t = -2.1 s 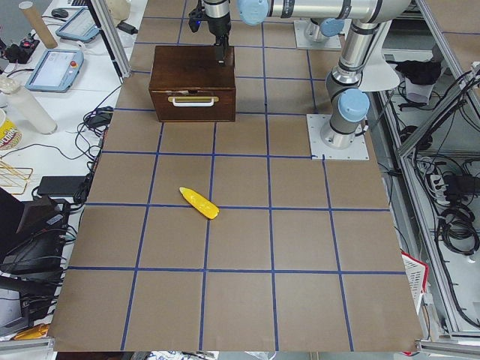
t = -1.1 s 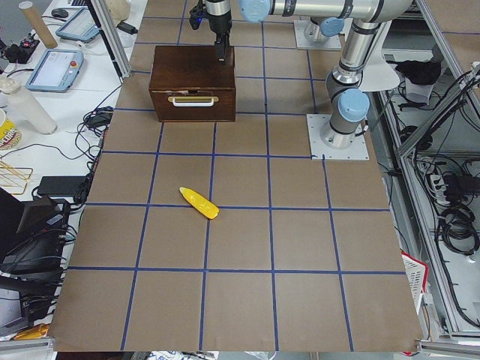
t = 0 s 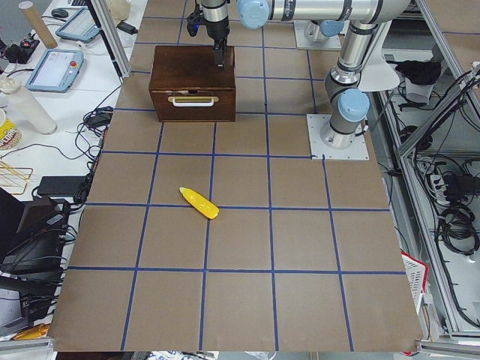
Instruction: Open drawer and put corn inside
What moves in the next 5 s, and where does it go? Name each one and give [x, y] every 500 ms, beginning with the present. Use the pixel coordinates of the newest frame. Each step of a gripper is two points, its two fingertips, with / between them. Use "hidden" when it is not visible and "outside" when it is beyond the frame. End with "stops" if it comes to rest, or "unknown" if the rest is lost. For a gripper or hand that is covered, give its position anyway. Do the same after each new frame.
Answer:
robot's left gripper: [222, 71]/[225, 55] [210, 92]/[213, 74] [199, 110]/[203, 90] [197, 118]/[200, 98] [195, 122]/[198, 102] [194, 123]/[197, 103] [193, 123]/[195, 104] [192, 123]/[195, 103] [192, 125]/[194, 105] [190, 126]/[193, 107] [191, 132]/[194, 112]

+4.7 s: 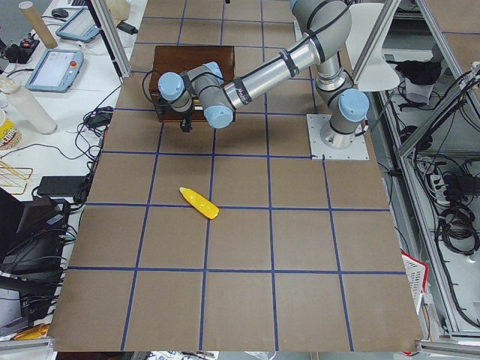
wooden drawer with white handle: [194, 96] [194, 99] [194, 101] [194, 104] [194, 107] [194, 109] [194, 112] stops
robot's left gripper: [190, 128]/[193, 108] [190, 133]/[193, 113] [189, 135]/[192, 115] [189, 139]/[192, 119] [189, 142]/[193, 122] [189, 145]/[194, 126] [189, 149]/[195, 129] [190, 151]/[195, 131] [188, 149]/[194, 128] [192, 175]/[203, 155] [196, 201]/[211, 184]

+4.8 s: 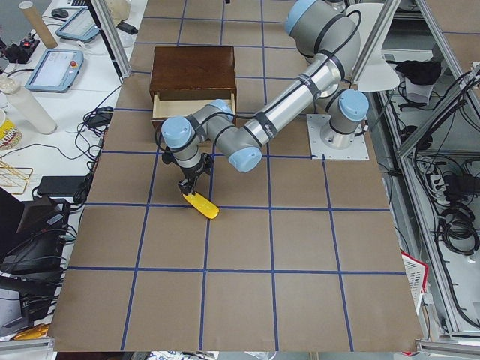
yellow corn cob: [199, 203] [199, 203] [199, 203] [196, 195] [193, 188] [190, 180] [183, 145] [181, 120] [186, 109] [191, 101] [191, 105]
robot's left gripper: [194, 194]/[208, 176] [200, 207]/[215, 191] [202, 213]/[217, 198] [204, 215]/[216, 204] [202, 210]/[210, 203] [197, 192]/[204, 184] [193, 156]/[197, 149] [192, 120]/[195, 114] [197, 104]/[199, 98] [204, 107]/[206, 101] [205, 110]/[206, 104]

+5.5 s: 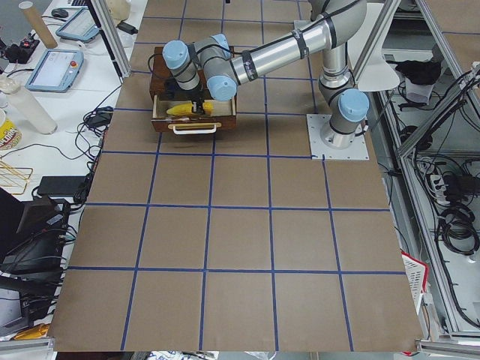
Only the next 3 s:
robot's left gripper: [203, 114]/[204, 107] [201, 115]/[203, 98] [200, 103]/[202, 84] [204, 80]/[207, 63] [215, 66]/[220, 51] [223, 66]/[227, 51] [223, 69]/[227, 53]

